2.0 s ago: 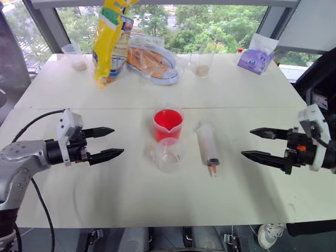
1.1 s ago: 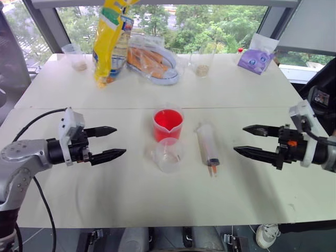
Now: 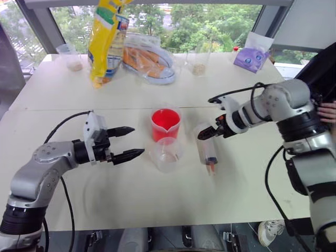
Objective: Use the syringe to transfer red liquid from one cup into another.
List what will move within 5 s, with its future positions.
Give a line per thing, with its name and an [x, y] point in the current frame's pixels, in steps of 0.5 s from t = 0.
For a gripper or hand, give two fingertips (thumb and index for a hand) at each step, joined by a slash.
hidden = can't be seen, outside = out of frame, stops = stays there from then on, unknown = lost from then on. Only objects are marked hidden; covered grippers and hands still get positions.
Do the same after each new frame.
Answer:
clear plastic syringe: [208, 146] [208, 146] [217, 132] [211, 100] [191, 99] [171, 99] [163, 99] [164, 99] [167, 99] [168, 96] [167, 95]
left gripper: [135, 129]/[145, 150] [136, 127]/[148, 147] [128, 116]/[140, 136] [125, 100]/[138, 120] [136, 86]/[147, 108] [146, 71]/[156, 95] [154, 68]/[162, 86] [157, 75]/[162, 82] [162, 73]/[166, 77] [165, 66]/[169, 70] [165, 65]/[168, 69]
right gripper: [211, 131]/[197, 138] [205, 133]/[194, 141] [214, 122]/[203, 126] [211, 89]/[199, 94] [192, 88]/[179, 95] [174, 86]/[160, 96] [165, 87]/[150, 98] [167, 88]/[151, 98] [171, 88]/[155, 98] stops
human hand: [329, 102]/[319, 104] [314, 102]/[301, 103] [321, 103]/[310, 104] outside outside outside outside outside outside outside outside

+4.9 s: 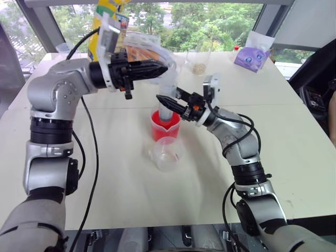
clear plastic syringe: [167, 95] [163, 96] [169, 80] [172, 79] [168, 119] [167, 122] [166, 125] [165, 127] [164, 129] [164, 129] [165, 124]
left gripper: [165, 65]/[169, 68] [164, 65]/[167, 72] [141, 68]/[148, 83] [133, 71]/[141, 91] [152, 80]/[152, 105] [156, 86]/[158, 106] [161, 91]/[164, 106] [163, 99]/[165, 106] [163, 102]/[165, 109] [161, 101]/[163, 109] [153, 88]/[155, 106]
right gripper: [171, 87]/[156, 96] [166, 90]/[151, 101] [172, 73]/[155, 86] [176, 71]/[157, 87] [170, 109]/[155, 123] [169, 112]/[155, 127] [169, 114]/[154, 130] [167, 115]/[153, 131] [166, 114]/[152, 130] [166, 113]/[151, 130] [167, 109]/[152, 124]

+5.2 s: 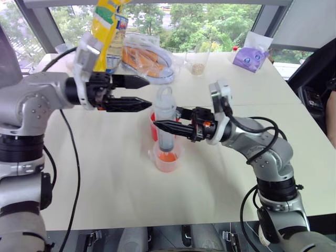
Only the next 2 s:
clear plastic syringe: [166, 122] [188, 109] [213, 104] [222, 139] [222, 140]
left gripper: [150, 83]/[152, 104] [140, 94]/[144, 116] [141, 110]/[145, 134] [141, 115]/[146, 139] [139, 118]/[144, 142]
right gripper: [168, 108]/[153, 122] [189, 94]/[176, 104] [213, 90]/[201, 94] [221, 125]/[210, 130] [225, 120]/[211, 125]

